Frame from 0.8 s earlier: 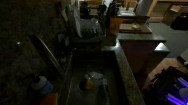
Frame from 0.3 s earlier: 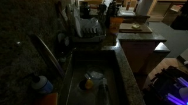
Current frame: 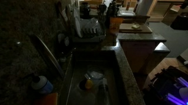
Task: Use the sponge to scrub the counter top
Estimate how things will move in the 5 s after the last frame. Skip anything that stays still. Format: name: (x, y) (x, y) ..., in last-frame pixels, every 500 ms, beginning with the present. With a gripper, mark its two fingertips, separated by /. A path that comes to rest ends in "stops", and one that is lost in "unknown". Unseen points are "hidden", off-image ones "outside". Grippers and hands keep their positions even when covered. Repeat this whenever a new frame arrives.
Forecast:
gripper: outside/(183, 7) outside/(180, 4) (172, 8)/(162, 4) (161, 13)/(153, 9) (156, 17)/(150, 12) (148, 19)/(143, 13) (148, 21)/(142, 17) (148, 24)/(142, 21) (145, 27)/(140, 24) (144, 28)/(137, 25) (143, 27)/(137, 25)

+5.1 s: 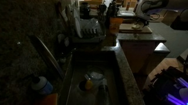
yellow sponge: (136, 27) (136, 27) (138, 27) (138, 27) (138, 23) (140, 23) (139, 24) (137, 26) (133, 32) (127, 38) (129, 41)
gripper: (143, 27)/(137, 25) (141, 29)/(136, 27) (141, 28)/(138, 27) (142, 28)/(141, 27) (139, 23)/(139, 23) (142, 22)/(141, 22) (141, 24)/(141, 24) (139, 24)/(139, 25) (135, 31)/(134, 31) (128, 37)/(128, 37) (129, 39)/(129, 39)

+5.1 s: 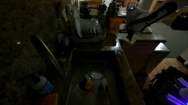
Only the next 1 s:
yellow sponge: (129, 41) (135, 42) (131, 42)
gripper: (130, 40)/(130, 40) (135, 41)/(135, 41) (131, 40)/(131, 40)

